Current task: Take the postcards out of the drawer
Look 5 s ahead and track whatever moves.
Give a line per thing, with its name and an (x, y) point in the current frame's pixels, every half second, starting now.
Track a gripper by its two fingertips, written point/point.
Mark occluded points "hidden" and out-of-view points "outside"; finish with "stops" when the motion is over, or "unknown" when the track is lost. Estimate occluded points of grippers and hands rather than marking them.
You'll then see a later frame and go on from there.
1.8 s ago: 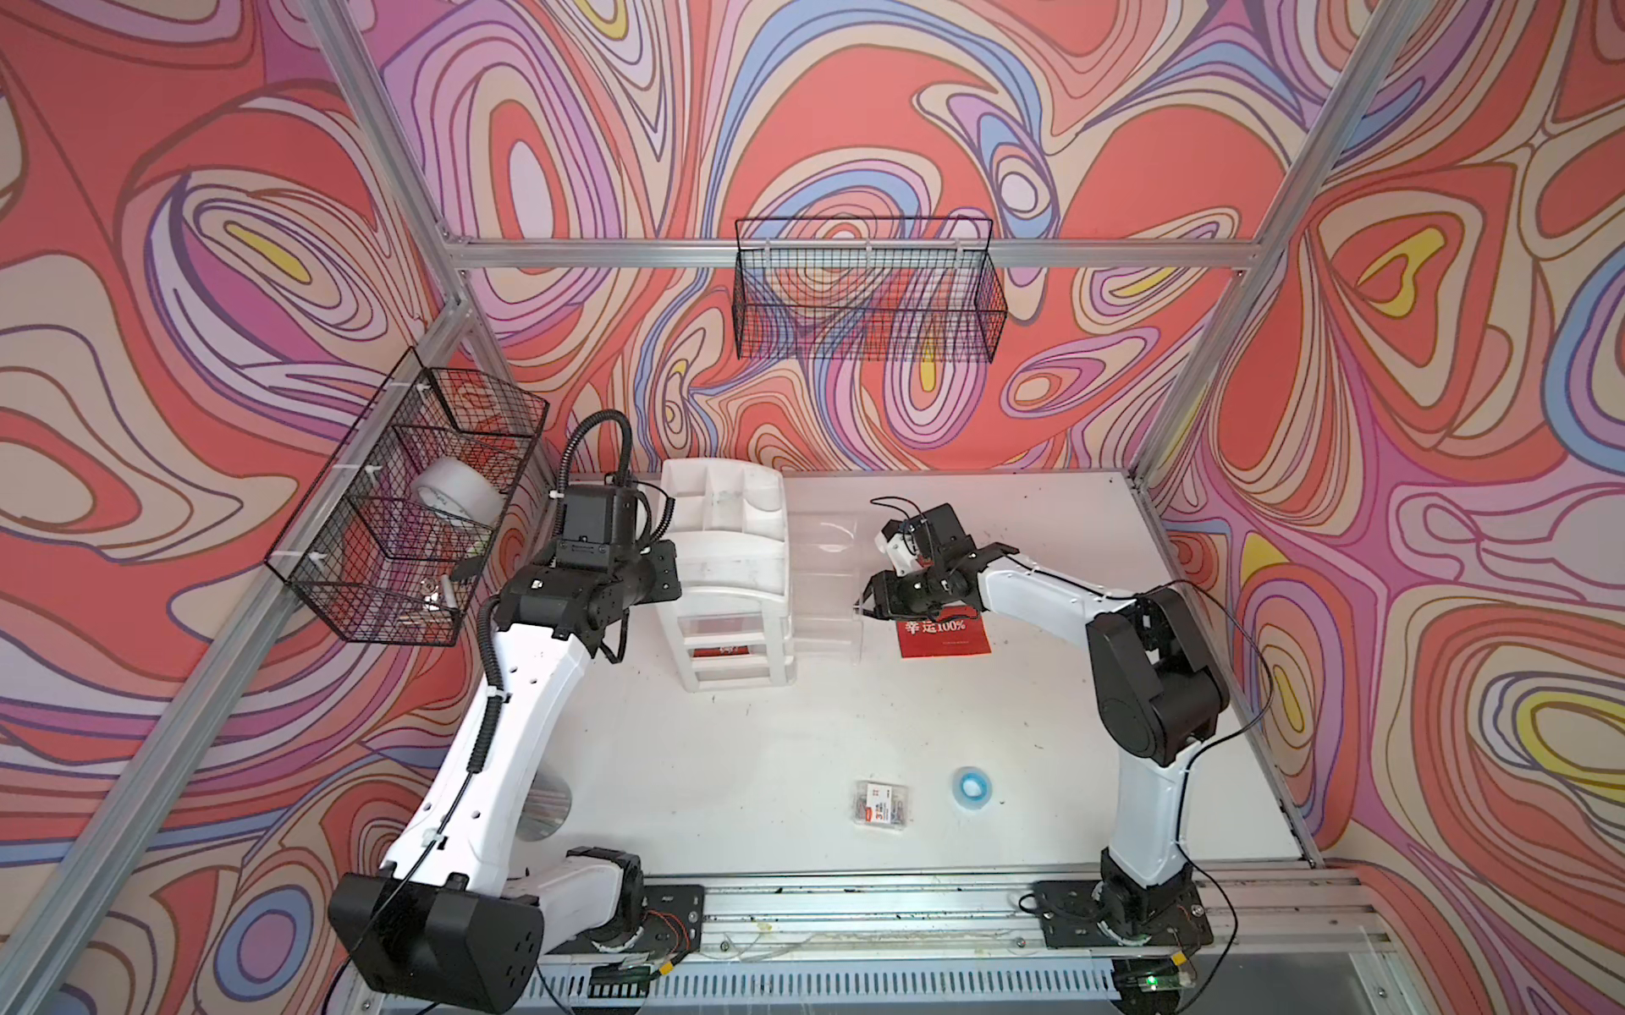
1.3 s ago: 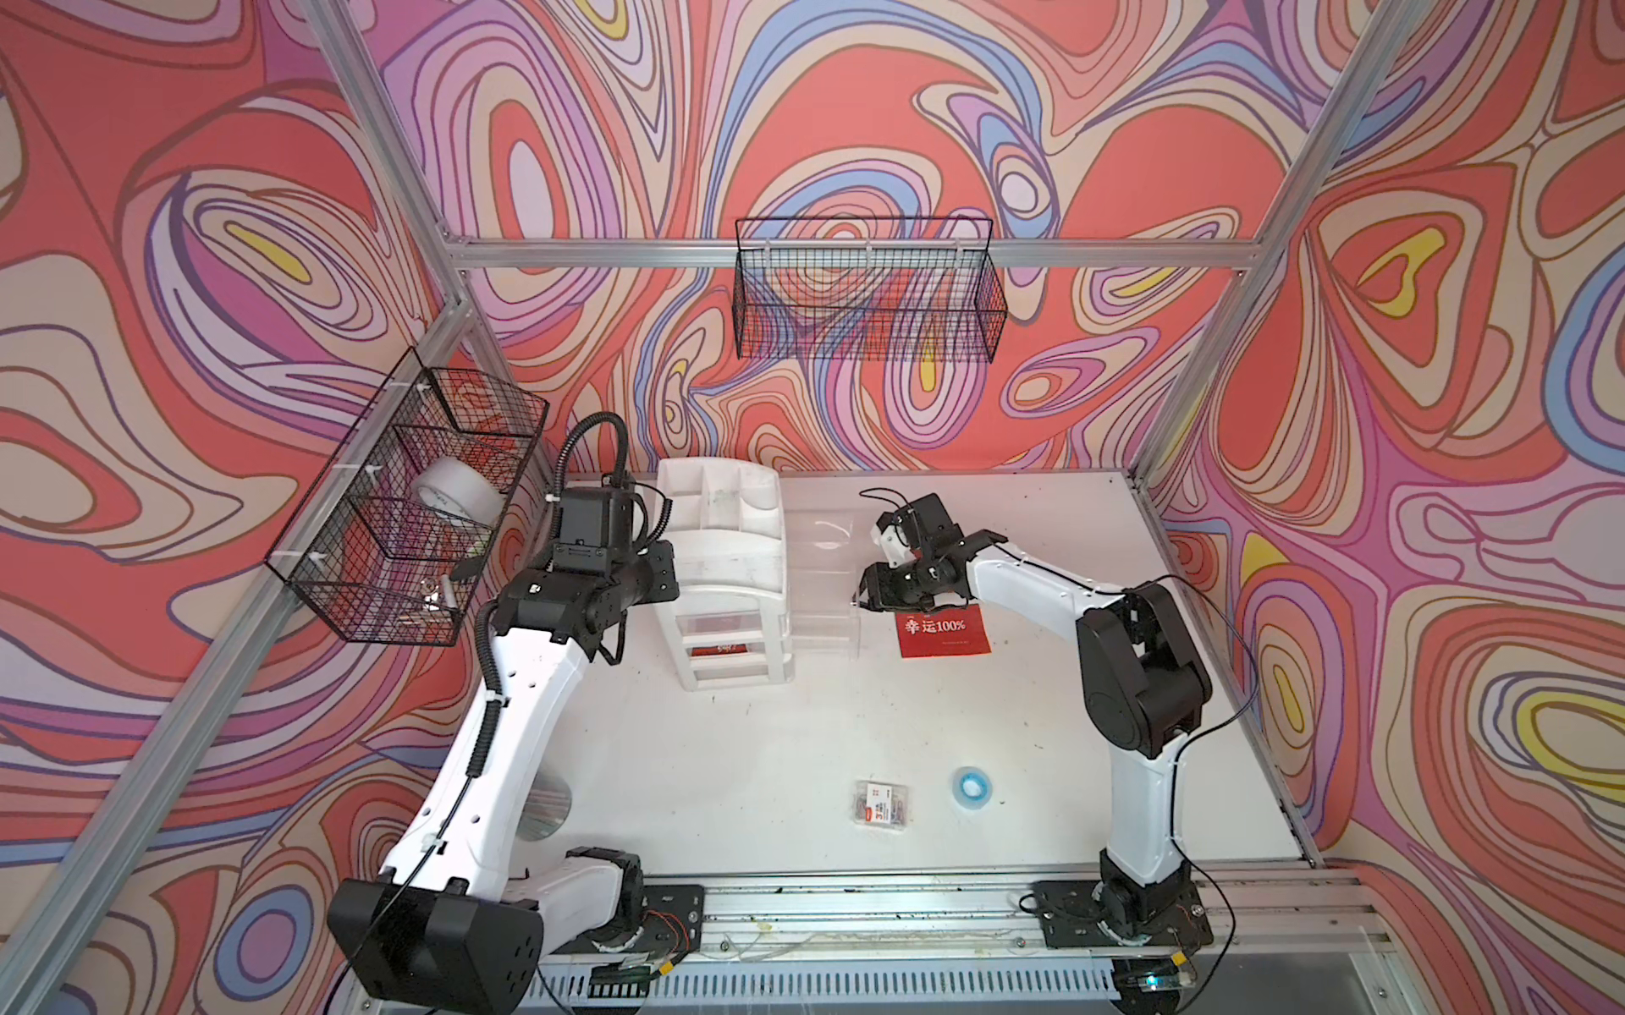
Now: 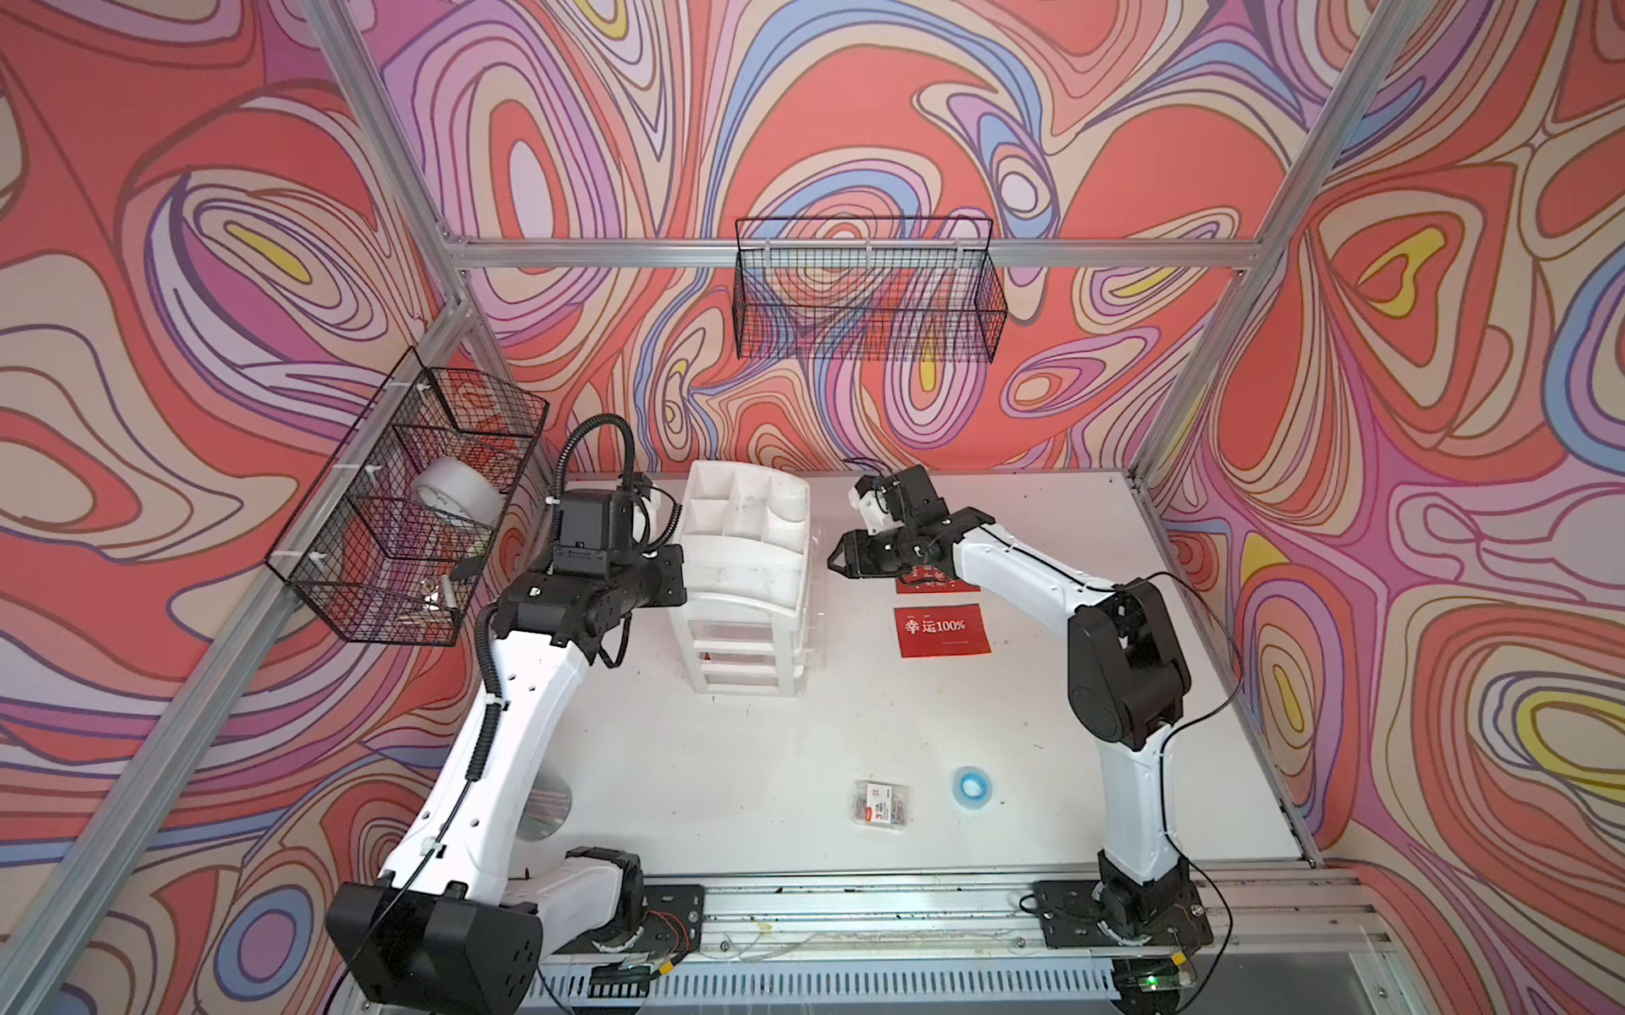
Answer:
robot's right gripper: (828, 563)/(850, 563) (812, 575)/(830, 578) (804, 575)/(821, 580) (805, 596)/(822, 602) (802, 601)/(818, 607) (799, 602)/(813, 610) stops

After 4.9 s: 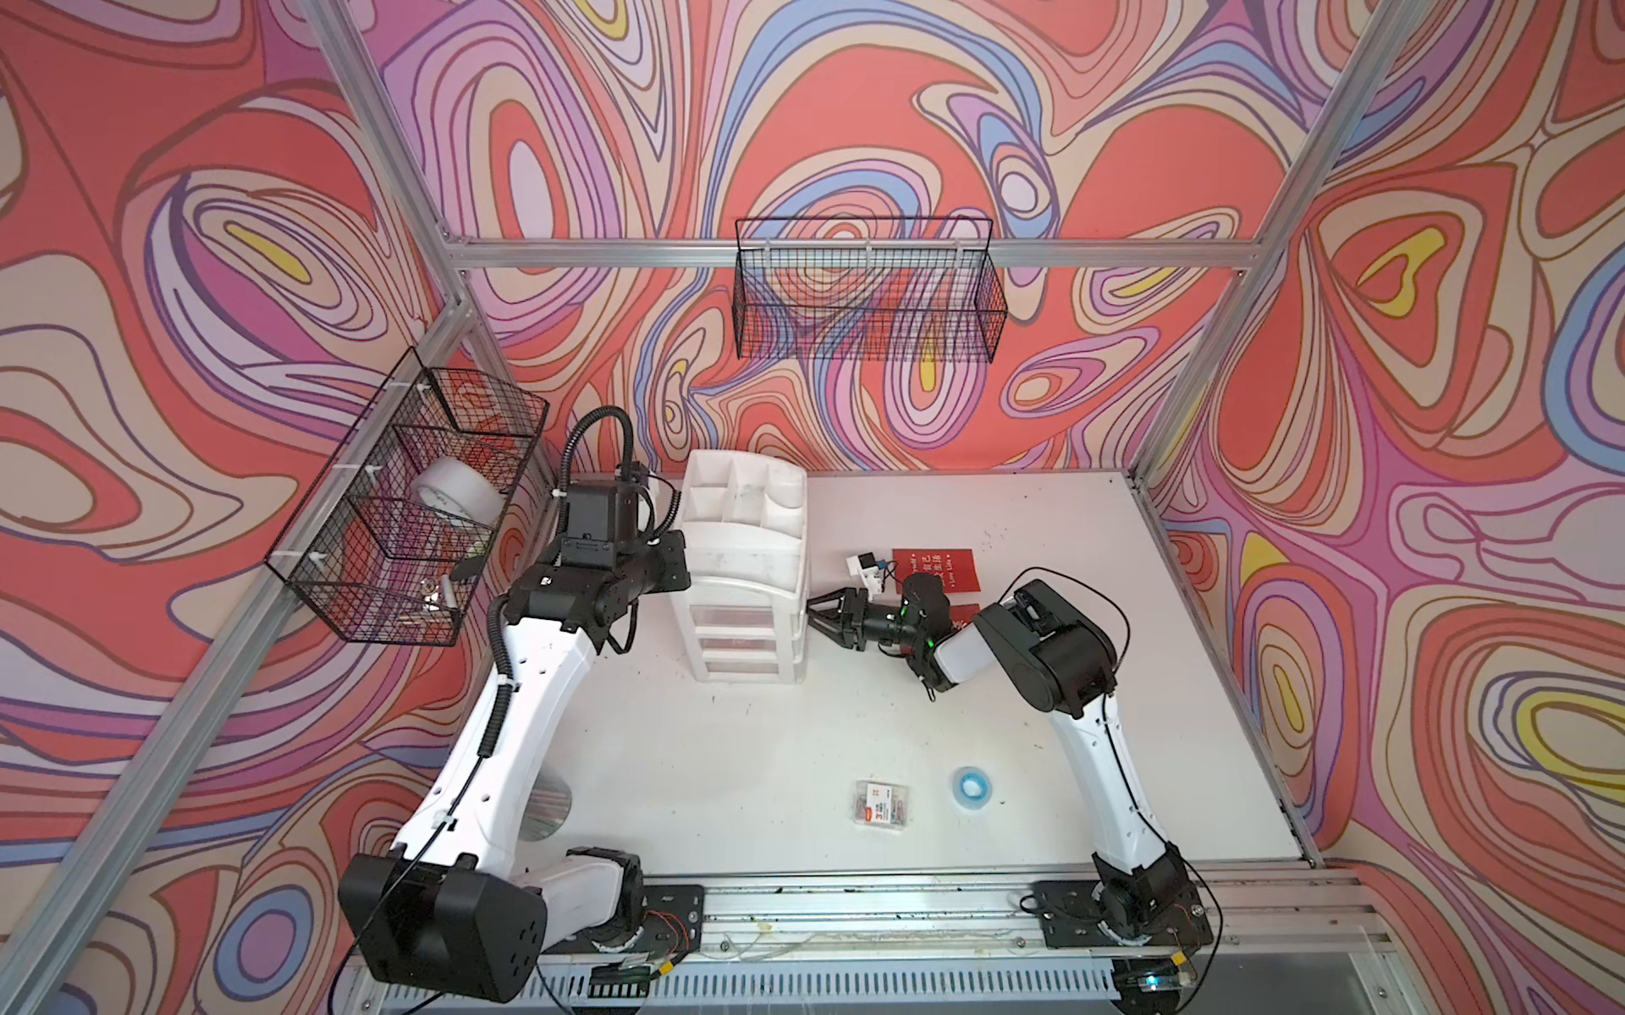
robot's right gripper: (801, 605)/(804, 617) (811, 599)/(812, 612) (822, 598)/(822, 610) (827, 603)/(828, 614) (824, 606)/(829, 614) (824, 608)/(829, 615) (829, 607)/(834, 614) (842, 620)/(849, 627) (822, 572)/(835, 575) (808, 570)/(823, 572) (794, 574)/(809, 575)

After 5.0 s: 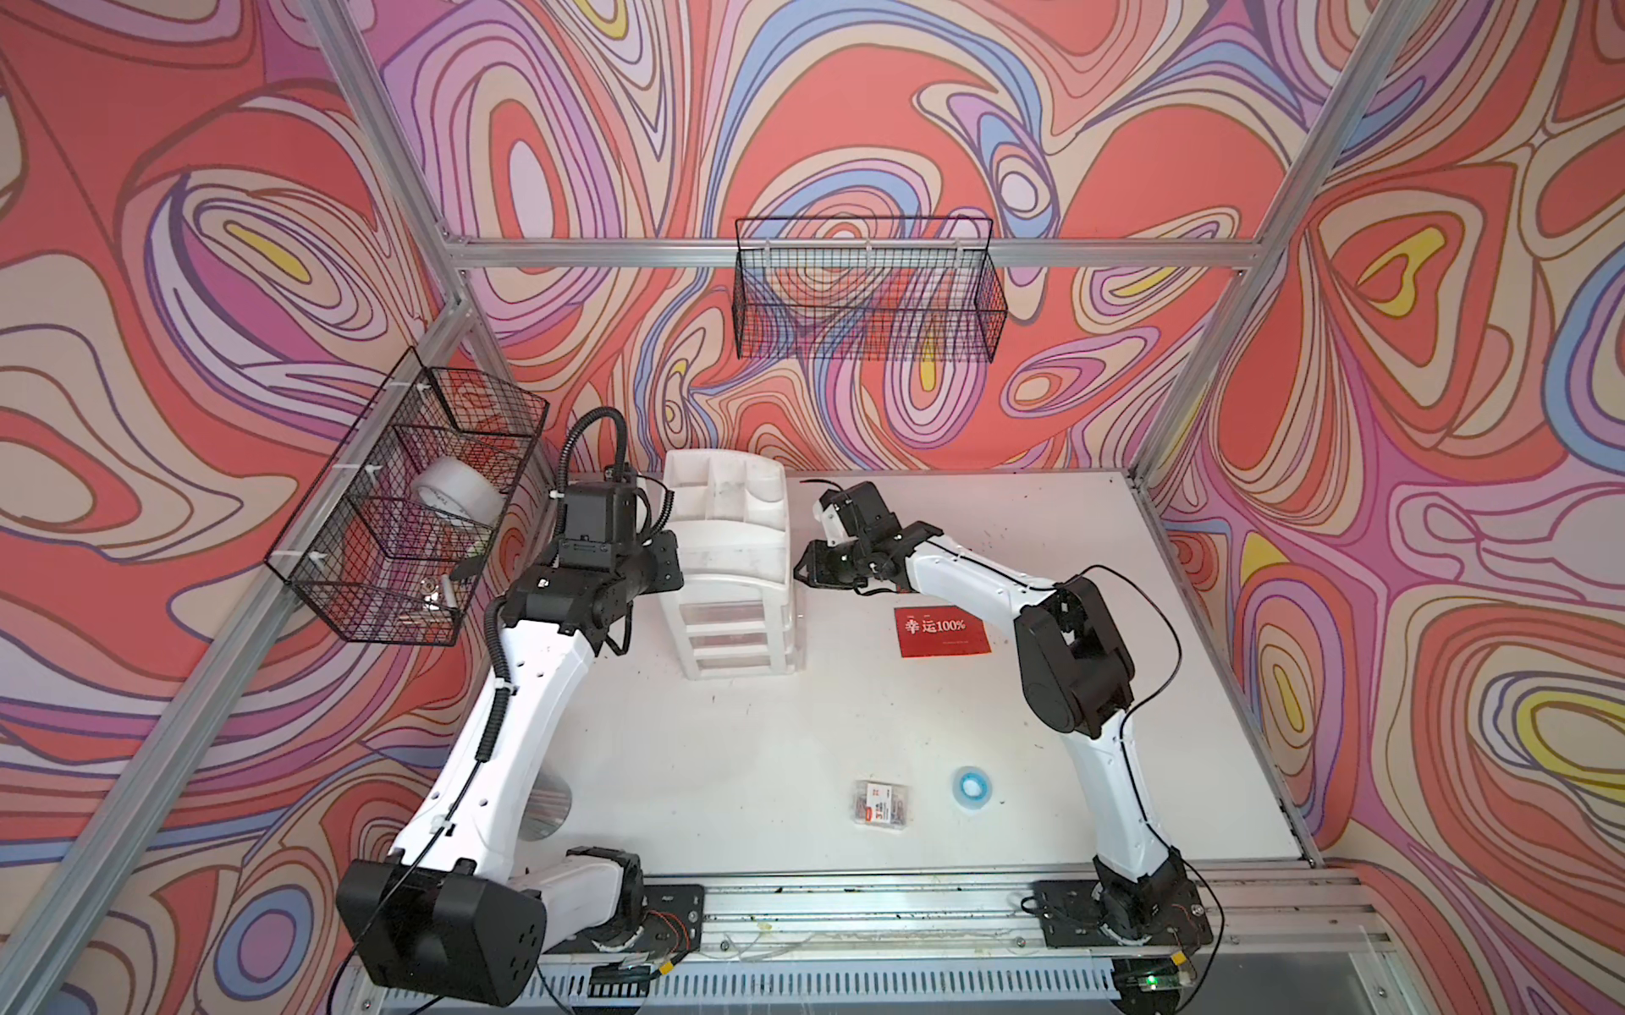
clear plastic drawer: (741, 606) (741, 606) (742, 606) (747, 606) (760, 606) (774, 606) (793, 606) (811, 606) stops
robot's right gripper: (794, 574)/(809, 575) (799, 582)/(811, 583) (795, 583)/(805, 584) (800, 582)/(805, 583) (809, 582)/(812, 582) (825, 584)/(827, 584) (849, 581)/(851, 581) (861, 584)/(864, 585) stops

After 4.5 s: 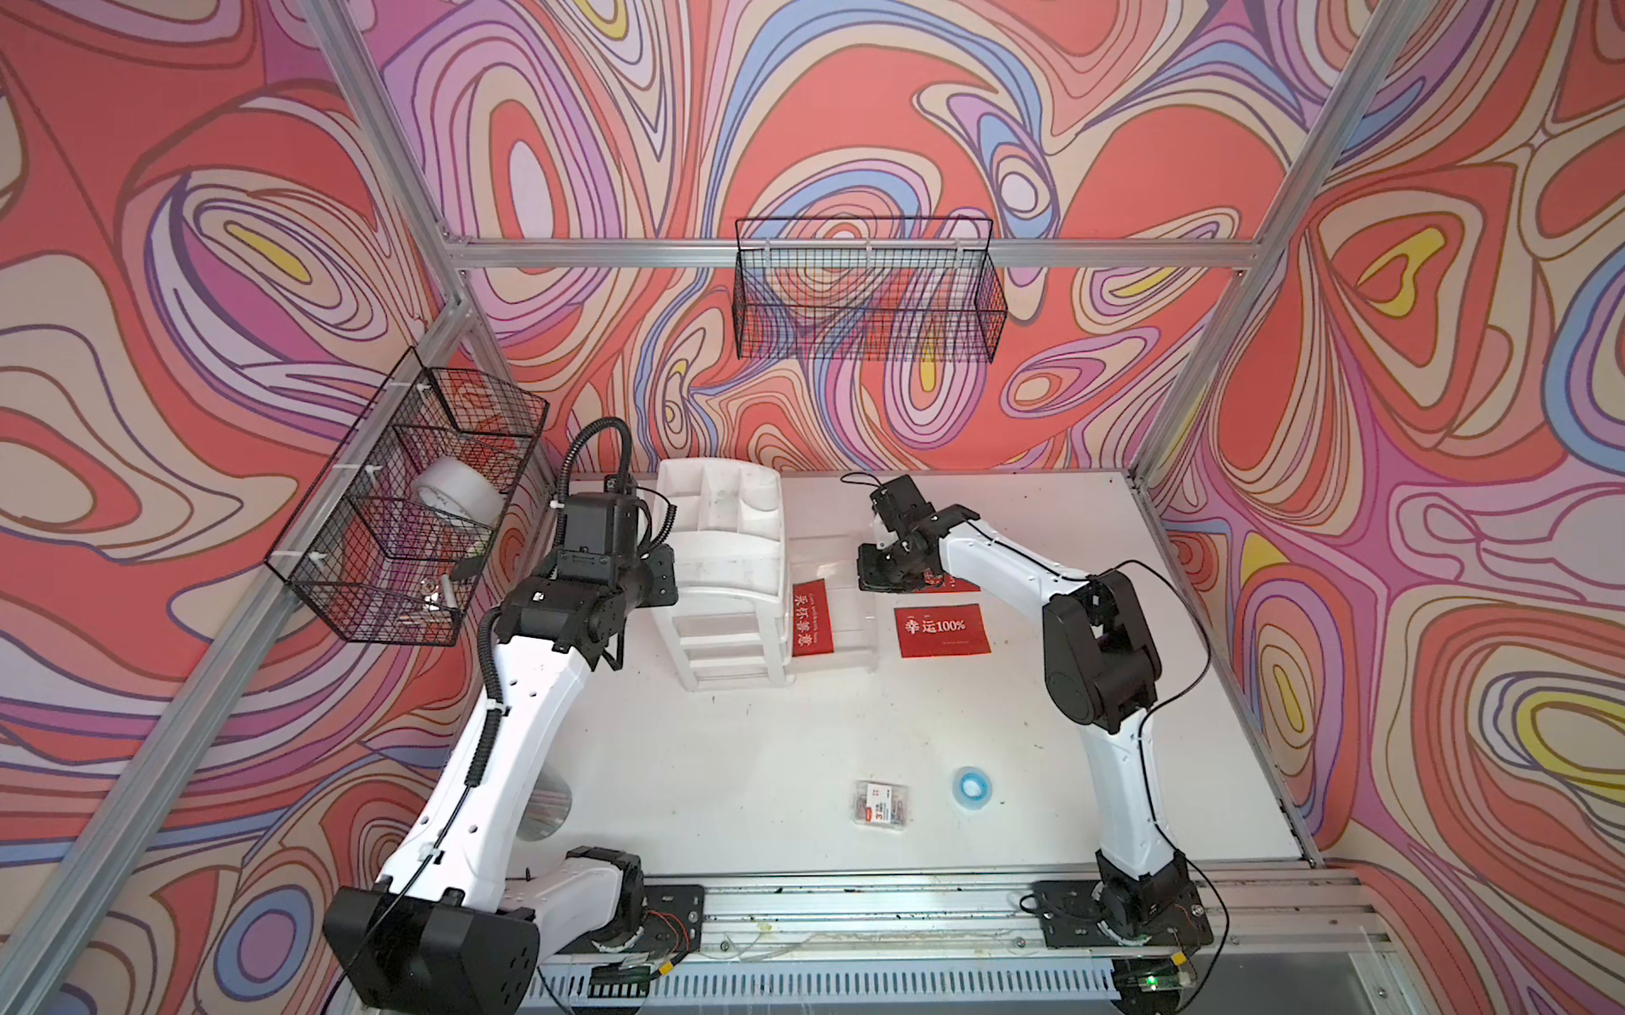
red postcard with white characters: (802, 619) (800, 621) (800, 622) (800, 622) (799, 622) (798, 622) (797, 622) (795, 621) (794, 618) (803, 606) (842, 567)
robot's left gripper: (648, 564)/(654, 563) (652, 564)/(657, 564) (651, 566)/(657, 565) (651, 566)/(657, 565) (651, 566)/(657, 565) (651, 566)/(657, 565) (652, 566)/(657, 565) (652, 566)/(657, 565) (652, 566)/(657, 565) (645, 561)/(660, 559) (636, 526)/(655, 525)
robot's right gripper: (867, 582)/(869, 582) (860, 580)/(869, 580) (840, 577)/(852, 578) (816, 595)/(830, 596) (815, 609)/(831, 610) (812, 612)/(828, 613) (804, 612)/(818, 614) (802, 613)/(814, 614) (802, 616)/(805, 616) (804, 611)/(805, 611) (837, 575)/(837, 575)

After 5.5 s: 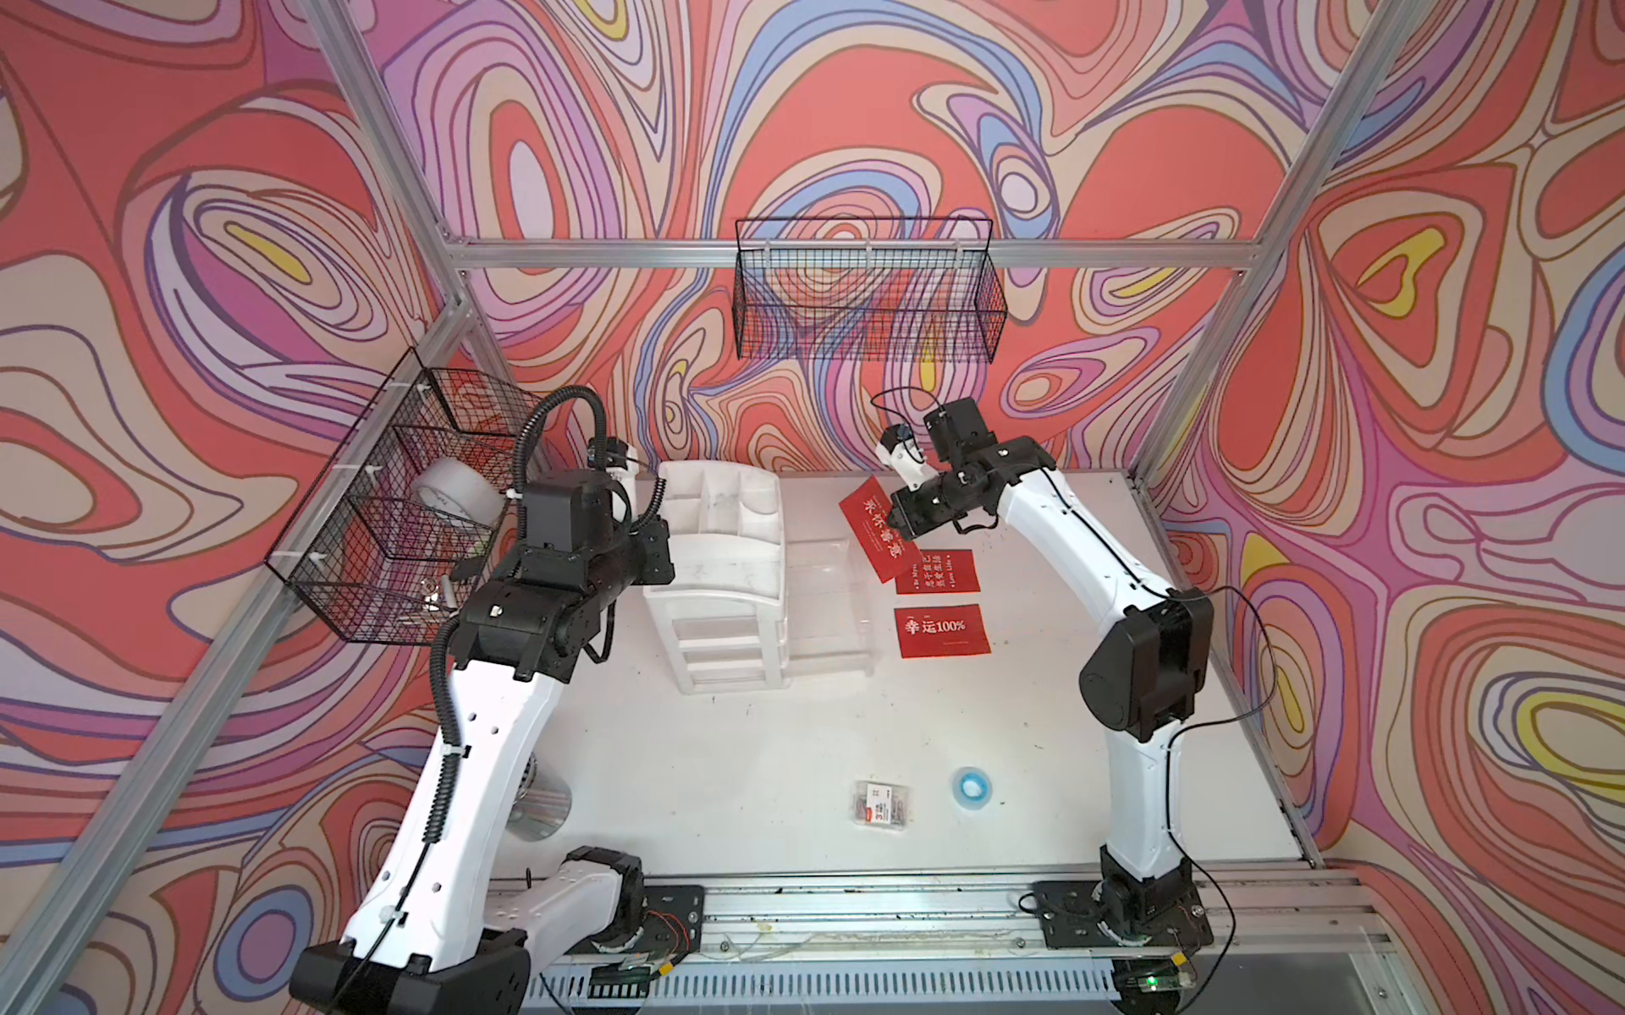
red postcard with white characters: (878, 530) (895, 563) (891, 579) (889, 579) (880, 588) (878, 592) (874, 594) (866, 577) (861, 542) (875, 504) (885, 502)
robot's left gripper: (648, 524)/(669, 524) (755, 542)/(773, 546) (833, 560)/(847, 570) (835, 560)/(848, 571) (829, 552)/(842, 565) (841, 564)/(853, 577) (853, 583)/(853, 583) (849, 576)/(849, 576) (841, 536)/(841, 536) (849, 504)/(849, 504) (858, 503)/(858, 503)
robot's right gripper: (889, 522)/(890, 522) (913, 562)/(914, 561) (900, 571)/(900, 571) (898, 574)/(898, 573) (895, 581)/(896, 581) (893, 584)/(893, 583) (890, 586)/(890, 586) (902, 558)/(909, 541) (915, 518)/(927, 512) (909, 499)/(916, 495) (908, 507)/(910, 503)

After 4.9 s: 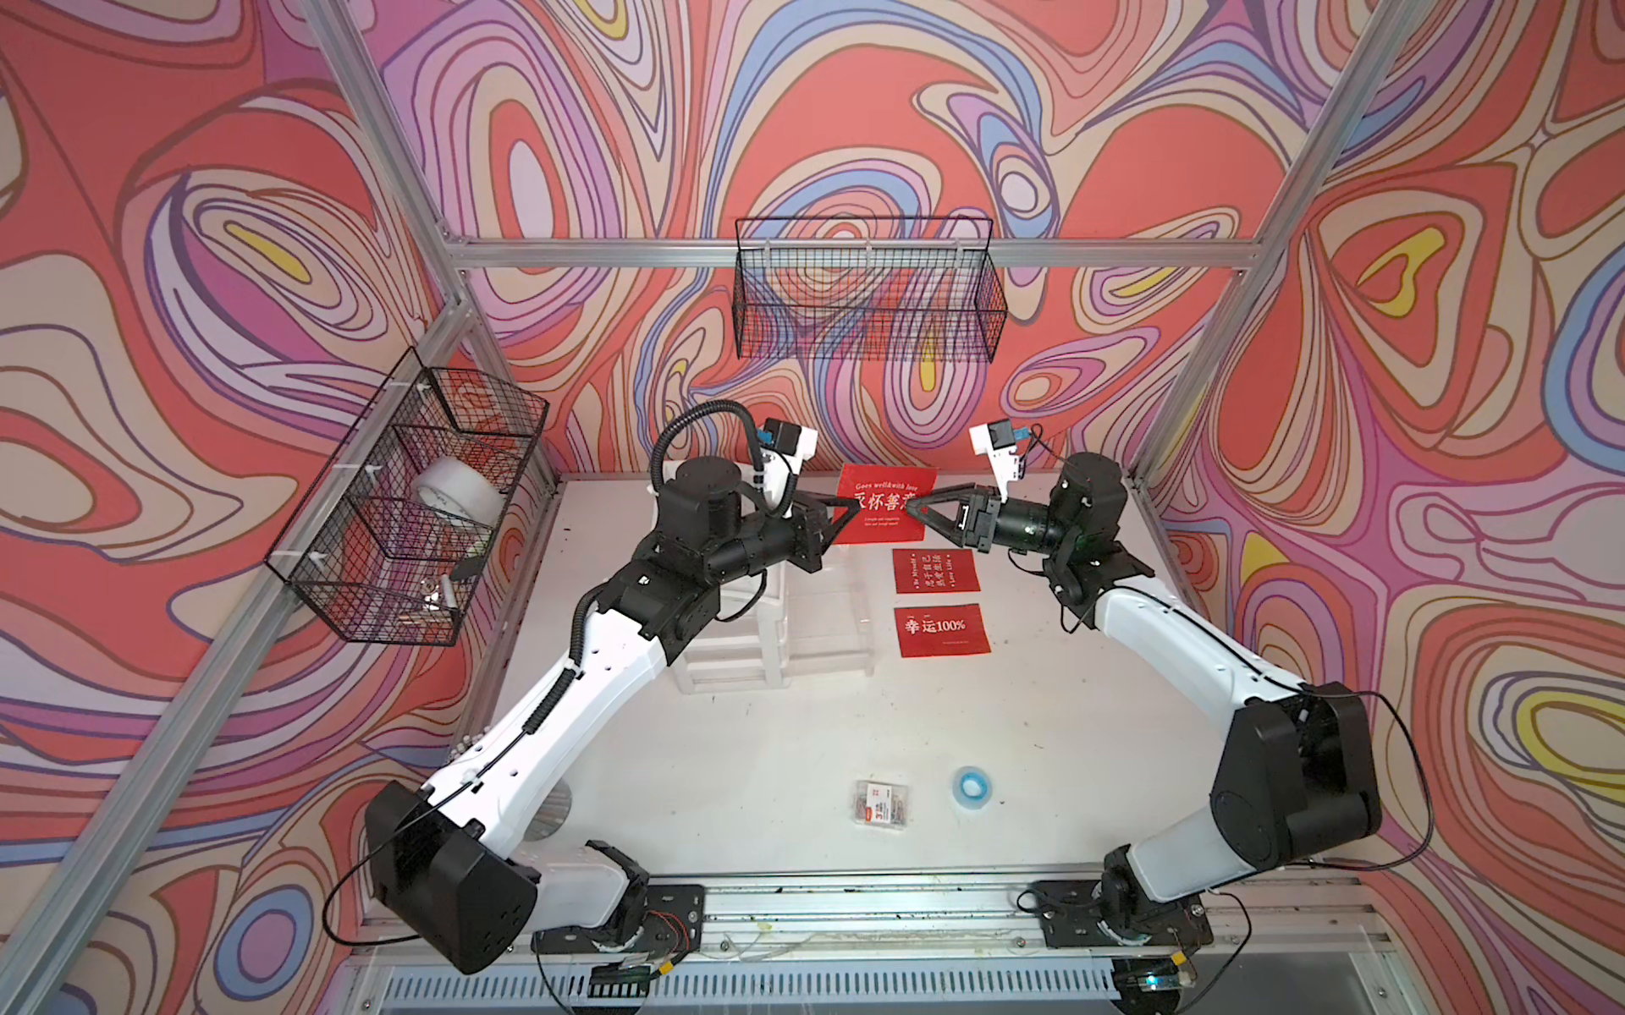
red postcard with white characters: (884, 502) (887, 500) (882, 502) (900, 523) (940, 593) (950, 667) (950, 686) stops
robot's left gripper: (857, 505)/(857, 505) (859, 500)/(859, 500) (853, 498)/(861, 501) (808, 507)/(825, 510) (738, 505)/(758, 506) (697, 516)/(718, 515) (688, 530)/(710, 530) (678, 531)/(699, 531) (675, 532)/(697, 531) (673, 537)/(695, 536) (659, 537)/(682, 536)
robot's right gripper: (908, 505)/(911, 500) (911, 504)/(911, 502) (910, 506)/(910, 506) (934, 522)/(934, 522) (968, 603)/(968, 604) (976, 672)/(976, 672) (975, 694)/(975, 694) (976, 696)/(982, 700) (979, 695)/(992, 703) (982, 693)/(1000, 703) (992, 677)/(1013, 687)

